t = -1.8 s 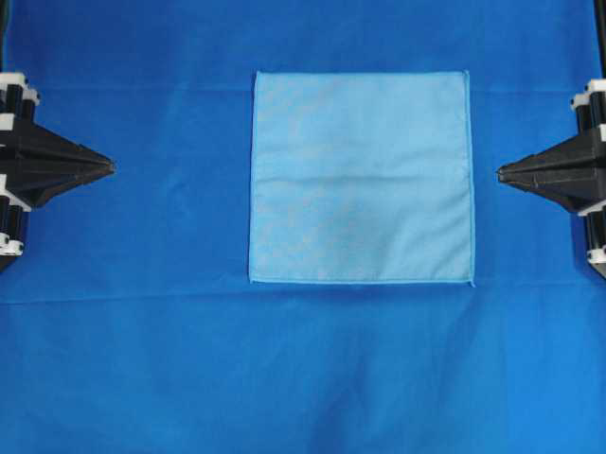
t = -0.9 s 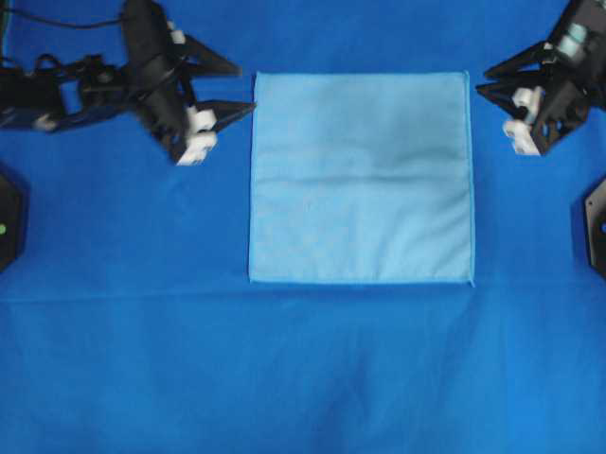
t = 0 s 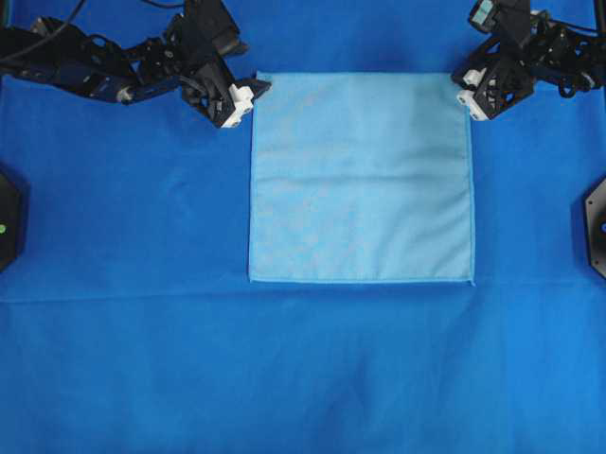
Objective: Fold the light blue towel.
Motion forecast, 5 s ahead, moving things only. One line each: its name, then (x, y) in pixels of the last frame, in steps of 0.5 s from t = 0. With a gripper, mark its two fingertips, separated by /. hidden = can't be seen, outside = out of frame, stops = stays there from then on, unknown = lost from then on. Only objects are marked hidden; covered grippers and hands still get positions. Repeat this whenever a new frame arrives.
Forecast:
light blue towel: (363, 177) (363, 174) (361, 170) (360, 176) (360, 203) (359, 218) (359, 221) stops
robot's left gripper: (250, 43)/(277, 88) (263, 78)/(266, 85) (262, 57)/(265, 64) (267, 79)/(269, 86) (259, 173)/(260, 180) (257, 247)/(256, 255) (259, 259)/(258, 267) (264, 236)/(254, 287) (264, 183)/(262, 234) (259, 155)/(260, 203) (262, 153)/(263, 197)
robot's right gripper: (447, 83)/(477, 49) (458, 74)/(468, 62) (464, 56)/(475, 44) (463, 81)/(474, 69) (465, 165)/(473, 151) (463, 224)/(469, 209) (462, 238)/(468, 223) (451, 255)/(468, 209) (459, 224)/(476, 174) (451, 193)/(474, 149) (450, 192)/(474, 149)

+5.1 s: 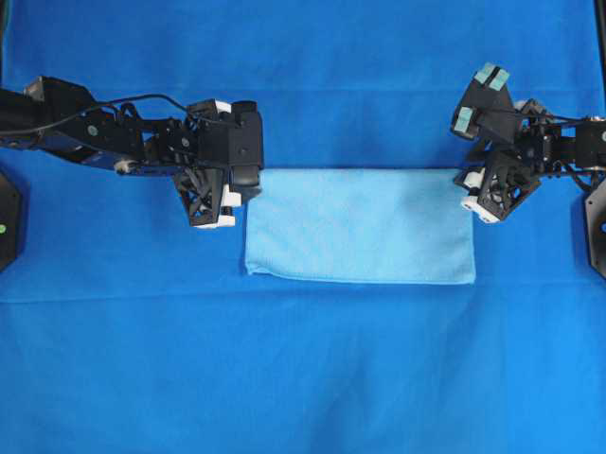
light blue towel: (359, 226) (360, 221) (360, 194) (367, 133) (361, 146) (355, 160) (366, 167) (397, 174) (407, 185) (376, 189) (357, 190)
robot's left gripper: (262, 157)/(263, 194) (257, 174)/(257, 182) (251, 158)/(251, 166) (245, 130)/(245, 140) (253, 182)/(253, 192) (307, 266)/(305, 276) (343, 283)/(340, 293) (399, 295)/(397, 305) (404, 301)/(402, 311) (326, 296)/(325, 305) (316, 293)/(314, 302)
robot's right gripper: (451, 190)/(473, 151) (458, 177)/(466, 163) (466, 144)/(475, 128) (495, 119)/(504, 102) (479, 104)/(490, 88) (406, 47)/(417, 31) (349, 26)/(359, 9) (413, 44)/(423, 27) (423, 64)/(433, 48) (336, 72)/(344, 57) (330, 73)/(339, 57)

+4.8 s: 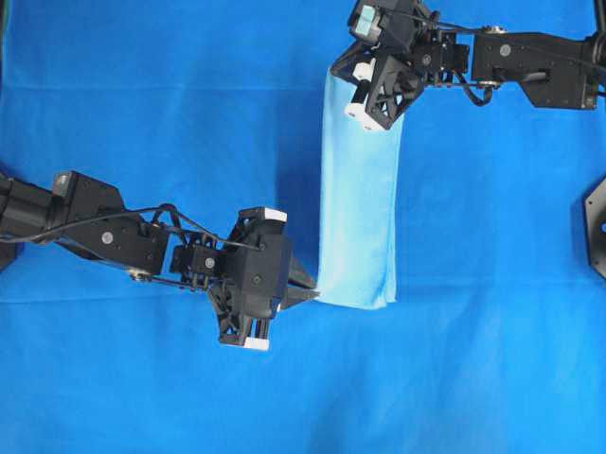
light blue towel: (360, 189) (352, 191) (344, 192) (340, 193) (340, 193) (340, 193) (340, 193) (340, 193) (337, 180) (334, 164) (332, 157)
robot's left gripper: (318, 296)/(316, 304) (318, 267)/(309, 322) (298, 252)/(287, 319) (244, 170)/(241, 239) (201, 123)/(206, 191) (246, 94)/(259, 157) (291, 54)/(313, 105) (301, 65)/(321, 108) (302, 89)/(305, 96) (300, 51)/(304, 58) (295, 52)/(298, 60)
robot's right gripper: (330, 72)/(339, 56) (324, 90)/(348, 42) (332, 90)/(356, 39) (401, 122)/(421, 67) (435, 156)/(450, 99) (420, 127)/(443, 76) (386, 104)/(410, 58) (385, 111)/(408, 69) (388, 97)/(396, 82) (387, 71)/(396, 54) (382, 58)/(391, 40)

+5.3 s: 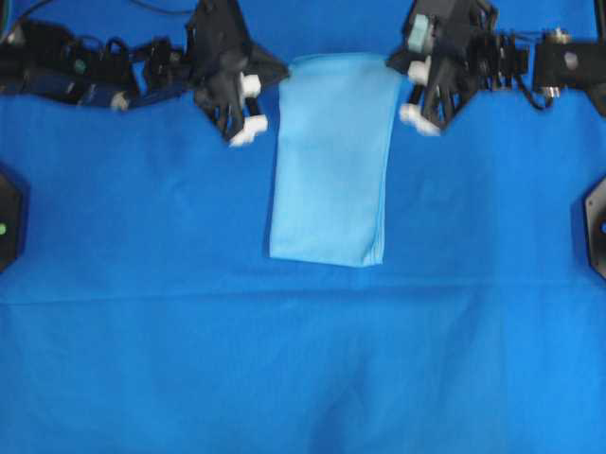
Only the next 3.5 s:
light blue towel: (332, 160) (330, 200) (329, 209) stops
robot's left gripper: (291, 69)/(294, 77) (289, 161)/(290, 170) (283, 228)/(283, 236) (286, 227)/(285, 246) (285, 209)/(282, 257) (233, 187)/(228, 242) (128, 169)/(122, 228) (96, 173)/(88, 230)
robot's right gripper: (384, 72)/(392, 53) (386, 158)/(391, 138) (382, 223)/(385, 204) (371, 234)/(375, 210) (368, 246)/(378, 193) (405, 245)/(410, 183) (484, 222)/(487, 157) (506, 213)/(511, 153)

